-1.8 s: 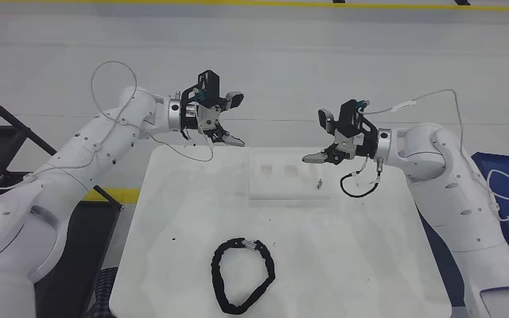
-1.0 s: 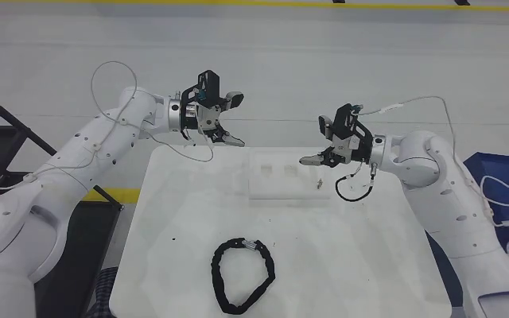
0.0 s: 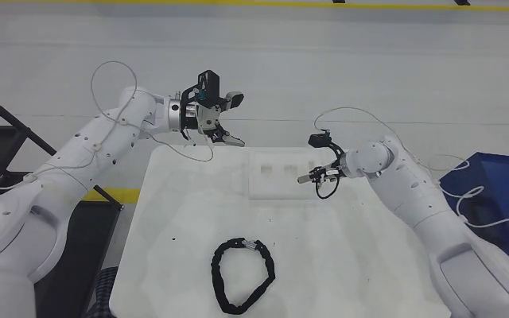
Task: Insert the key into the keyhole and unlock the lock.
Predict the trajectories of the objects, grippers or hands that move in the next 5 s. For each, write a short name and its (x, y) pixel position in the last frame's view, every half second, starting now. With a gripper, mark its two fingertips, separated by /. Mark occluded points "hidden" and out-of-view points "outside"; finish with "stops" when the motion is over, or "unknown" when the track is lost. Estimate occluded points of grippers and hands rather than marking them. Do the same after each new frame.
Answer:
small metal key: (320, 184) (320, 184) (320, 184) (320, 184) (317, 184) (316, 174) (311, 160) (307, 149) (319, 147) (331, 143) (332, 143)
robot's left gripper: (243, 96)/(244, 147) (243, 96)/(244, 147) (243, 96)/(244, 147) (243, 96)/(244, 147) (243, 96)/(244, 147) (243, 96)/(244, 147) (243, 96)/(244, 147) (243, 96)/(244, 147) (243, 96)/(244, 147) (243, 96)/(244, 147) (250, 108)/(249, 159)
robot's right gripper: (297, 181)/(325, 175) (300, 186)/(328, 179) (309, 186)/(323, 182) (313, 187)/(321, 185) (316, 185)/(317, 185) (319, 177)/(320, 177) (311, 157)/(312, 157) (304, 146)/(305, 146) (321, 146)/(321, 146) (335, 142)/(335, 141) (335, 142)/(335, 141)

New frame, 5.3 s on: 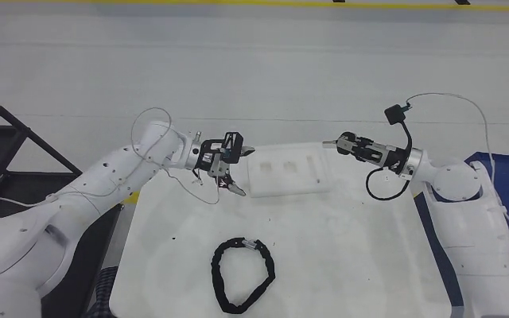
small metal key: (332, 143) (332, 143) (332, 143) (332, 143) (332, 143) (332, 143) (332, 143) (332, 143) (332, 143) (322, 159) (320, 175)
black chain lock: (243, 275) (243, 275) (243, 275) (243, 275) (243, 275) (243, 275) (243, 275) (243, 275) (245, 273) (260, 251) (272, 235)
robot's left gripper: (254, 150)/(245, 198) (258, 185)/(242, 228) (257, 190)/(238, 233) (257, 191)/(238, 233) (256, 210)/(243, 258) (251, 220)/(240, 266) (253, 221)/(242, 266) (254, 235)/(250, 252) (258, 241)/(257, 243) (269, 225)/(269, 227) (276, 212)/(275, 214)
robot's right gripper: (335, 142)/(335, 141) (335, 142)/(335, 141) (335, 142)/(335, 141) (335, 142)/(335, 141) (335, 142)/(335, 141) (335, 142)/(335, 141) (335, 142)/(335, 141) (335, 142)/(335, 141) (335, 142)/(335, 141) (328, 152)/(328, 152) (323, 183)/(323, 183)

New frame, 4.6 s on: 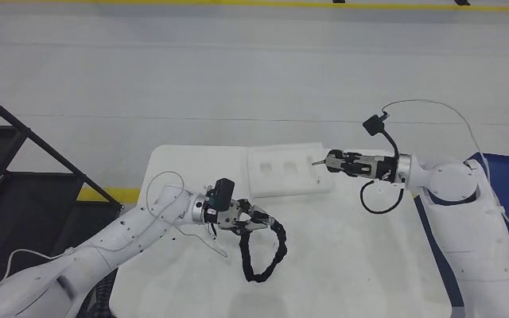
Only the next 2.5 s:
small metal key: (321, 162) (320, 179) (319, 190) (318, 193) (316, 198) (315, 202)
black chain lock: (263, 246) (275, 232) (282, 221) (284, 216) (288, 214) (293, 215)
robot's left gripper: (270, 220)/(270, 222) (277, 209)/(277, 210) (283, 202)/(283, 204) (282, 194)/(282, 196) (294, 201)/(294, 202) (301, 196)/(301, 198)
robot's right gripper: (323, 161)/(324, 161) (323, 185)/(323, 184) (323, 186)/(323, 186) (322, 185)/(322, 185) (321, 201)/(321, 201) (313, 197)/(314, 197)

